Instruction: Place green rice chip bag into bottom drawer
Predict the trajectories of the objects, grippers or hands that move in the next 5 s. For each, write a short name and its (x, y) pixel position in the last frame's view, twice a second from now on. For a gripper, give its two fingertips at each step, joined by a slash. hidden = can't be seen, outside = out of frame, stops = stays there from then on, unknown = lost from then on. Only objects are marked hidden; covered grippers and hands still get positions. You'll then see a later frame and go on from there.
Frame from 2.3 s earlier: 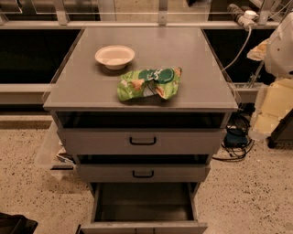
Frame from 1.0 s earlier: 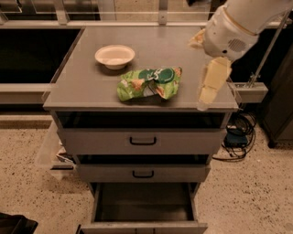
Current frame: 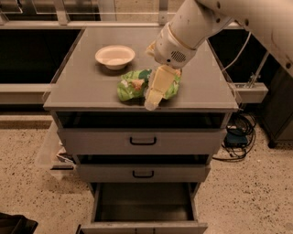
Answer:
green rice chip bag: (149, 84) (149, 84) (149, 84) (149, 84) (148, 83) (147, 82) (146, 82) (146, 84) (148, 87) (173, 92) (195, 101)
robot gripper: (150, 107)/(147, 52) (154, 107)/(154, 53) (163, 101)/(167, 56) (161, 96)/(164, 60) (159, 92)/(161, 68) (159, 87)/(160, 74) (158, 85)/(160, 76) (159, 86)/(160, 77) (163, 87)/(163, 79) (187, 92)/(188, 84) (211, 106)/(212, 97)

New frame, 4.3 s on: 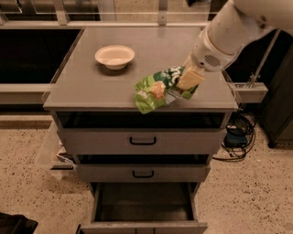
green rice chip bag: (165, 88) (188, 98) (202, 116) (201, 123) (195, 148) (188, 174) (180, 186) (183, 190) (183, 196) (183, 200) (182, 203)
robot gripper: (179, 87)/(179, 79) (203, 101)/(204, 93) (217, 120)/(218, 111) (216, 127)/(218, 119) (209, 154)/(211, 147) (200, 182)/(203, 177) (193, 192)/(196, 188) (194, 196)/(196, 192) (193, 200)/(195, 196) (192, 203)/(194, 199) (190, 206)/(192, 202)

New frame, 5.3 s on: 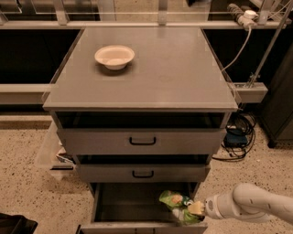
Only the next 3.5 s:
green rice chip bag: (181, 207) (174, 210) (171, 206) (167, 203) (169, 206) (169, 208) stops
robot gripper: (188, 208)/(189, 204) (181, 210)/(182, 205) (177, 206)/(179, 202) (173, 203)/(175, 199) (173, 205)/(175, 202) (172, 207)/(174, 203) (172, 207)/(174, 203) (169, 207)/(174, 202)

